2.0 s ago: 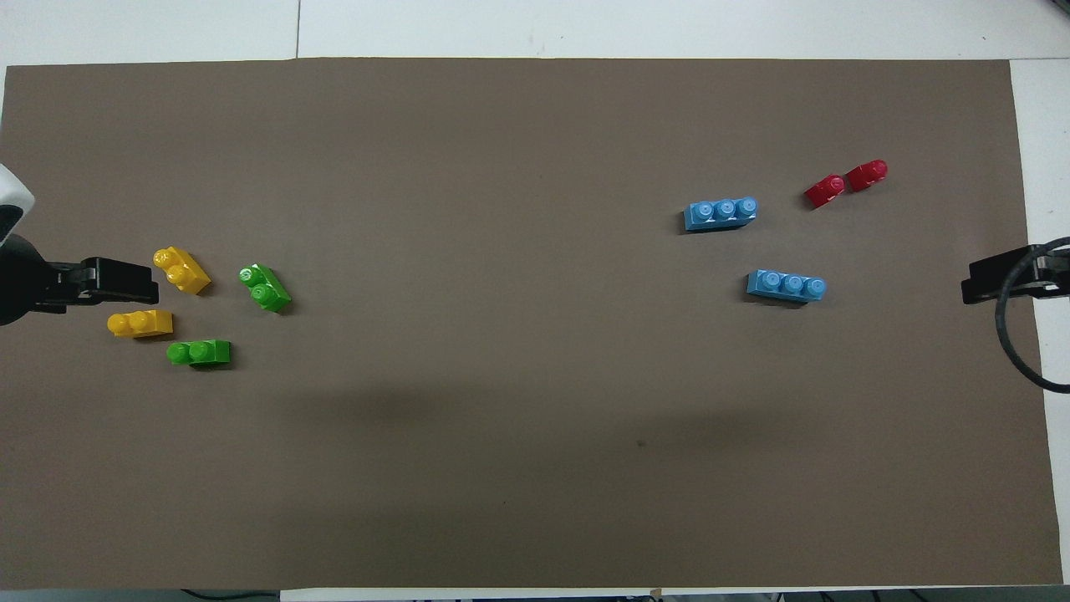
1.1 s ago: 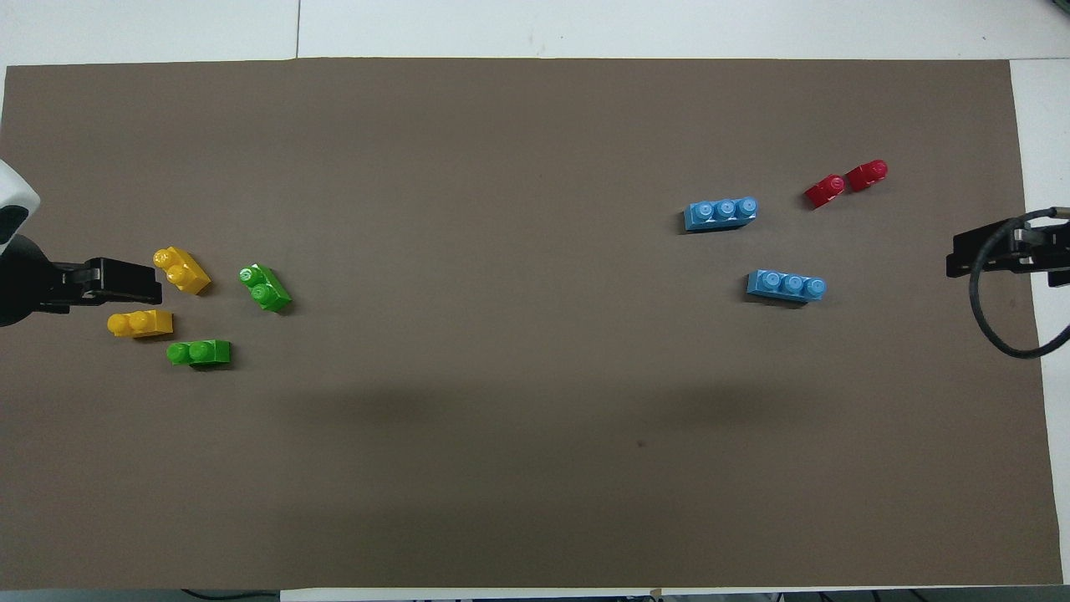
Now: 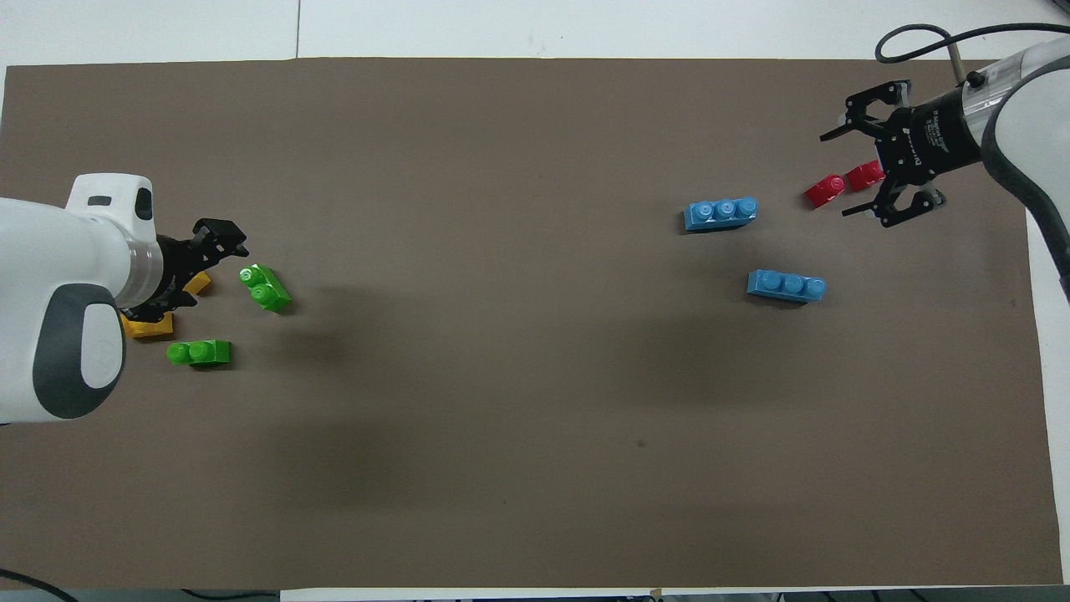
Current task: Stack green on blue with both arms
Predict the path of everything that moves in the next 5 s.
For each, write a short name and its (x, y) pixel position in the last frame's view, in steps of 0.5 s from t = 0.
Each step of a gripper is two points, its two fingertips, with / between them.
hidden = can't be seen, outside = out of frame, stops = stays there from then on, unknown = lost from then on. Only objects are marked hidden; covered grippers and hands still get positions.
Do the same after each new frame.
green toy brick: (264, 288) (264, 288) (264, 288) (264, 288) (264, 288) (264, 288) (264, 288) (264, 288) (266, 286) (264, 284) (249, 261)
robot's left gripper: (238, 250)/(191, 296) (253, 229)/(213, 275) (262, 239)/(227, 286) (268, 255)/(234, 303) (269, 254)/(233, 302) (268, 251)/(230, 296) (275, 254)/(237, 297) (276, 255)/(239, 294) (268, 268)/(253, 283) (268, 265)/(252, 279) (253, 236)/(238, 254)
robot's right gripper: (847, 209)/(826, 141) (797, 190)/(788, 123) (782, 190)/(775, 126) (780, 190)/(773, 127) (775, 199)/(769, 138) (763, 213)/(757, 154) (759, 231)/(752, 174) (749, 237)/(742, 181) stops

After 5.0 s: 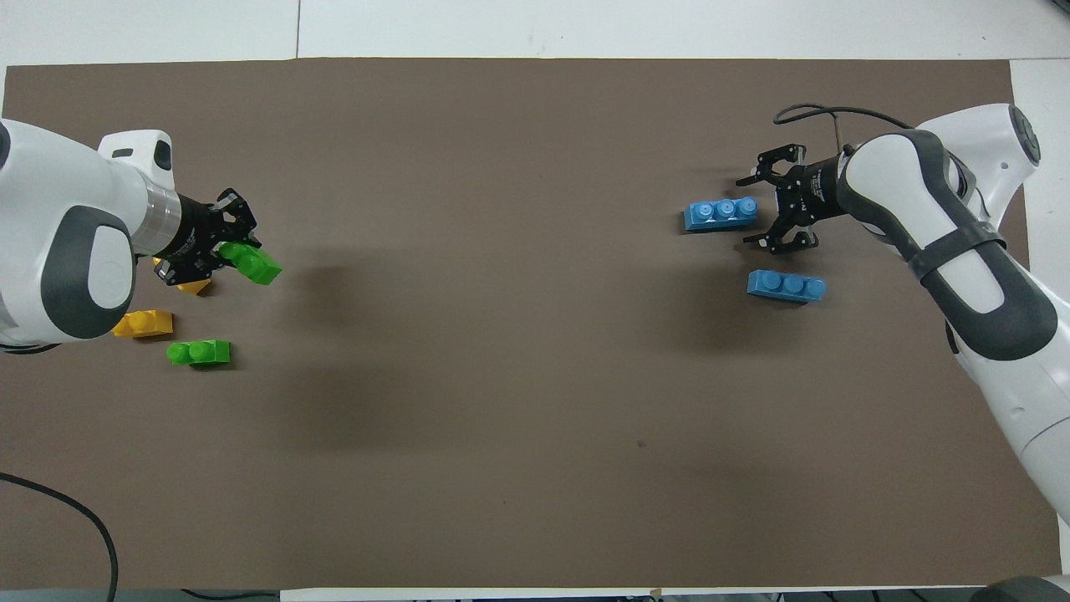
green toy brick: (249, 261) (310, 231) (343, 242) (348, 242) (357, 242) (398, 250) (449, 261) (492, 270) (508, 270) (517, 275) (519, 274)
blue toy brick: (721, 214) (722, 217) (697, 199) (572, 193) (532, 249) (534, 273) stops
robot's left gripper: (253, 235)/(238, 254) (302, 216)/(295, 242) (333, 227)/(329, 255) (338, 229)/(335, 256) (345, 230)/(343, 257) (387, 231)/(384, 257) (436, 248)/(433, 273) (485, 260)/(482, 283) (494, 255)/(492, 278) (503, 262)/(500, 284) (503, 260)/(502, 282)
robot's right gripper: (745, 236)/(739, 187) (742, 224)/(737, 203) (720, 210)/(717, 188) (589, 211)/(589, 187) (535, 268)/(536, 246) (562, 282)/(560, 260) (554, 287)/(552, 266) stops

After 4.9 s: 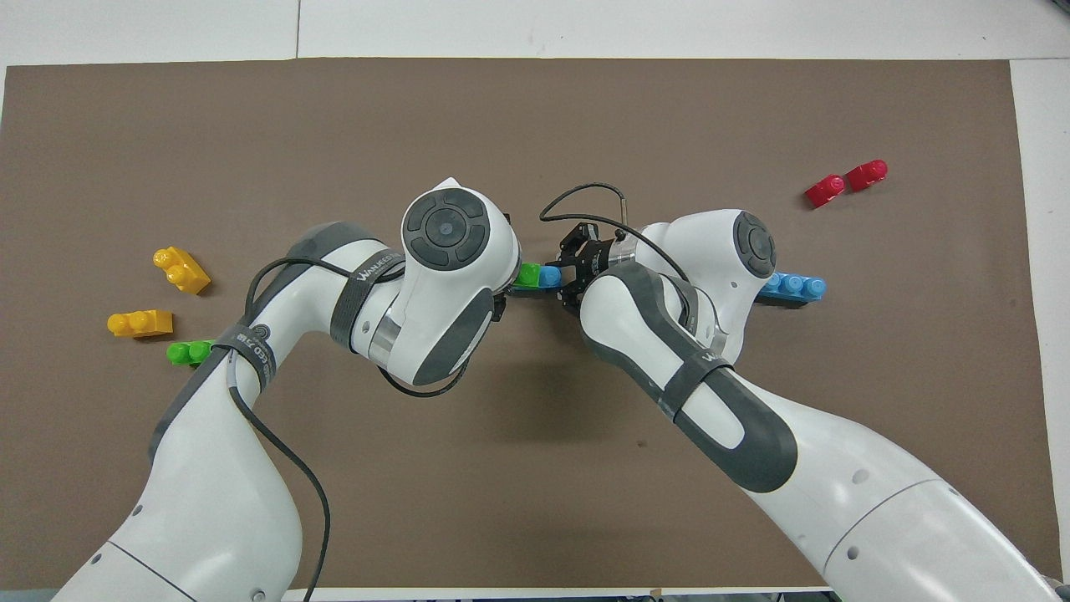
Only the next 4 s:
robot's left gripper: (503, 261)/(501, 283) (505, 262)/(503, 284) (502, 251)/(499, 294) (472, 222)/(459, 285) (364, 185)/(335, 246) (237, 199)/(172, 239) (173, 256)/(86, 270) (168, 291)/(80, 304) (159, 297)/(71, 310)
robot's right gripper: (552, 288)/(551, 266) (552, 287)/(551, 265) (552, 287)/(551, 265) (554, 294)/(553, 261) (565, 302)/(563, 245) (726, 265)/(710, 206) (903, 240)/(852, 194) (1002, 225)/(921, 204) (1017, 276)/(919, 270)

